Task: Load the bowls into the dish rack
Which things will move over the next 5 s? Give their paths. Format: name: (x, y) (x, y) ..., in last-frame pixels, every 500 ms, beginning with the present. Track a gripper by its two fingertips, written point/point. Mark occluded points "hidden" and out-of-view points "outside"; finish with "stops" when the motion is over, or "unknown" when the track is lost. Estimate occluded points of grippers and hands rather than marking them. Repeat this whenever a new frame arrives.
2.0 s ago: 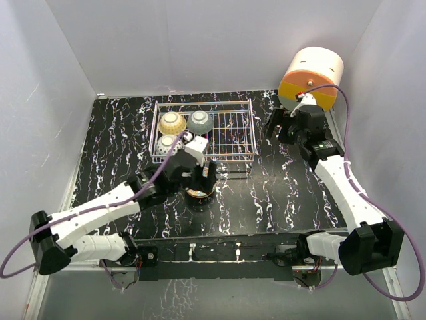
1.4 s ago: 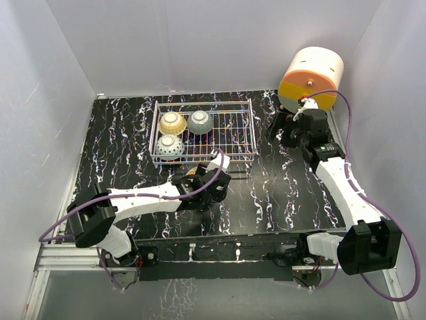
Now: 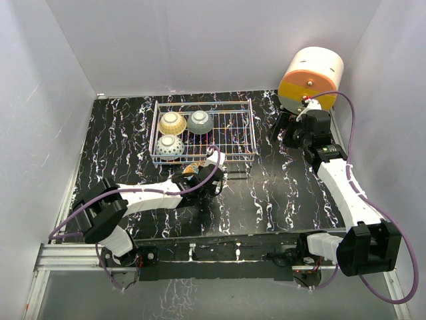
blue and orange patterned bowl: (198, 176) (196, 177) (202, 180) (208, 183) (214, 184) (213, 186) stops
robot's left gripper: (210, 182)/(212, 183) (209, 183)/(210, 184) (215, 186)/(217, 187) (225, 189)/(226, 190) (227, 192)/(228, 193) (227, 194)/(229, 195) (226, 197)/(229, 199) (223, 197)/(231, 201) (223, 195)/(231, 199) (223, 195)/(230, 198) (225, 195)/(227, 197)

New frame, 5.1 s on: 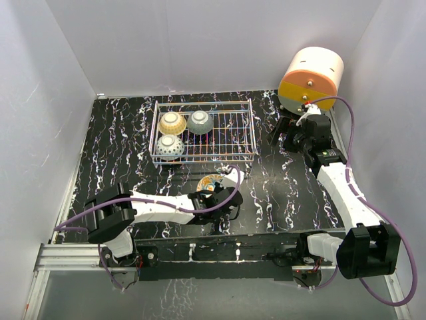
blue and orange patterned bowl: (212, 188) (210, 185) (212, 184) (206, 182) (208, 184) (209, 188) (209, 188) (207, 187) (206, 186) stops
robot's left gripper: (225, 195)/(227, 196) (223, 192)/(225, 193) (225, 190)/(227, 192) (218, 190)/(219, 191) (220, 192)/(222, 194) (219, 191)/(226, 196) (219, 189)/(226, 195) (219, 189)/(224, 192) (218, 192)/(220, 193) (216, 190)/(219, 192) (215, 189)/(220, 192)

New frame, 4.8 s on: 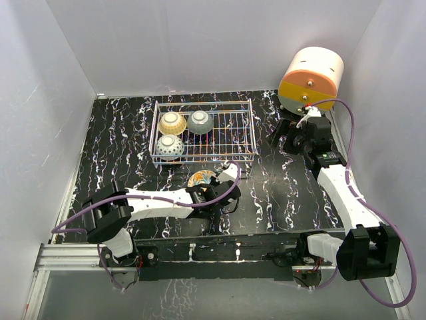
blue and orange patterned bowl: (203, 184) (204, 185) (204, 185) (201, 183) (202, 180) (204, 181) (204, 179) (204, 177) (206, 174) (208, 164) (207, 148)
robot's left gripper: (216, 190)/(219, 192) (216, 189)/(220, 192) (217, 190)/(219, 191) (214, 189)/(215, 190) (215, 185)/(217, 186) (217, 186)/(218, 187) (216, 185)/(217, 186) (217, 184)/(218, 185) (218, 180)/(219, 181) (223, 173)/(224, 174) (219, 146)/(220, 147)

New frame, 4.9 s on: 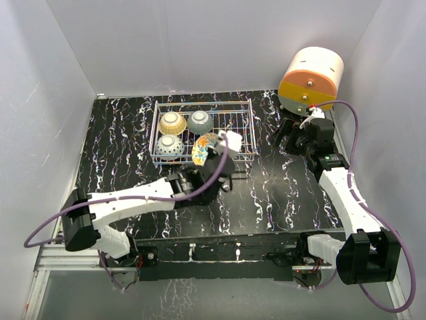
blue and orange patterned bowl: (207, 149) (209, 138) (215, 132) (226, 136) (223, 139) (219, 141) (214, 144) (204, 146) (201, 146) stops
robot's left gripper: (221, 152)/(222, 153) (224, 131)/(225, 131) (216, 126)/(217, 125) (222, 130)/(223, 129) (220, 130)/(221, 129) (212, 136)/(212, 136) (199, 143)/(201, 140) (190, 146)/(198, 140) (185, 136)/(197, 131) (214, 155)/(228, 160) (207, 182)/(219, 189)

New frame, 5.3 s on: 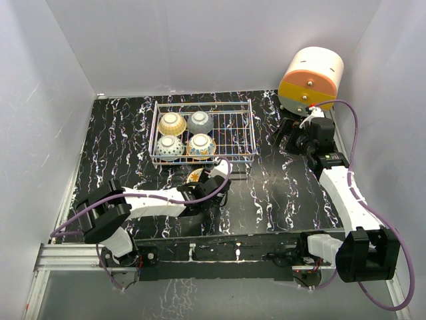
cream bowl with orange flowers and green leaves: (202, 183) (201, 183) (196, 182) hidden (214, 131) (238, 128) (237, 132) (238, 133) (232, 134) (227, 135) (226, 134)
robot's left gripper: (207, 183)/(218, 189) (207, 188)/(212, 190) (209, 188)/(210, 189) (231, 165)/(233, 166) (226, 130)/(227, 130) (246, 124)/(247, 124) (244, 124)/(245, 124) (243, 126)/(244, 125) (231, 132)/(234, 130) (221, 139)/(229, 134) (215, 136)/(226, 131)

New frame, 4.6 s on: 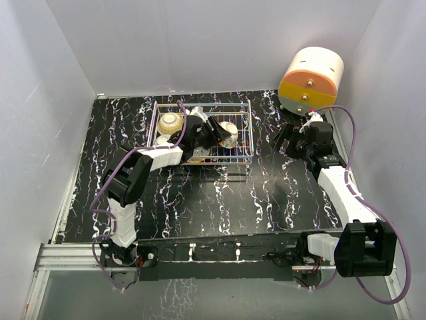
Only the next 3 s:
robot's left gripper: (220, 139)/(229, 134) (214, 135)/(225, 130) (207, 137)/(221, 132) (207, 133)/(223, 128) (214, 124)/(233, 121) (196, 116)/(220, 116) (162, 124)/(189, 124)

